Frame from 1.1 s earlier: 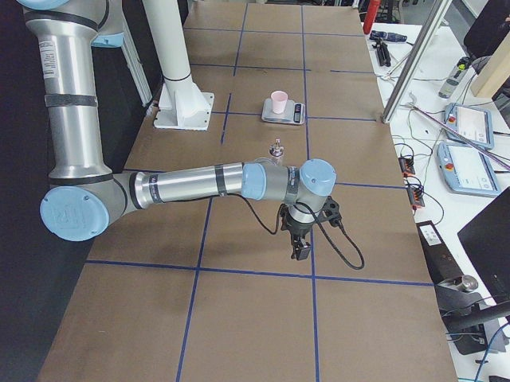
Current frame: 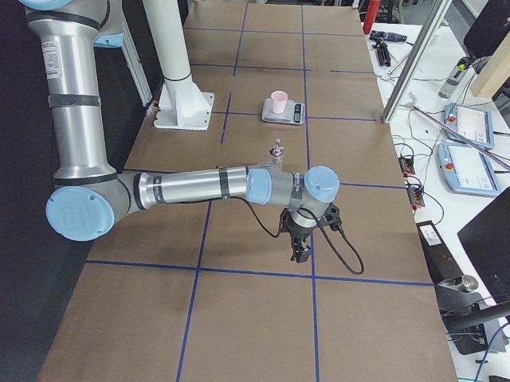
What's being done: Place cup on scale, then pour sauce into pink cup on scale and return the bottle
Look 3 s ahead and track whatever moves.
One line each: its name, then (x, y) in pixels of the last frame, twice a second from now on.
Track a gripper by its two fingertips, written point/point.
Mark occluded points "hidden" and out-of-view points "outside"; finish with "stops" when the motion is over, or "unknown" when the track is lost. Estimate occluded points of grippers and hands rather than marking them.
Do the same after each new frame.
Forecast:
robot's right gripper: (284, 232)/(293, 258) (281, 236)/(291, 262) (280, 238)/(289, 264) (276, 241)/(286, 266) (274, 243)/(283, 269) (277, 237)/(284, 263) (280, 235)/(286, 262)

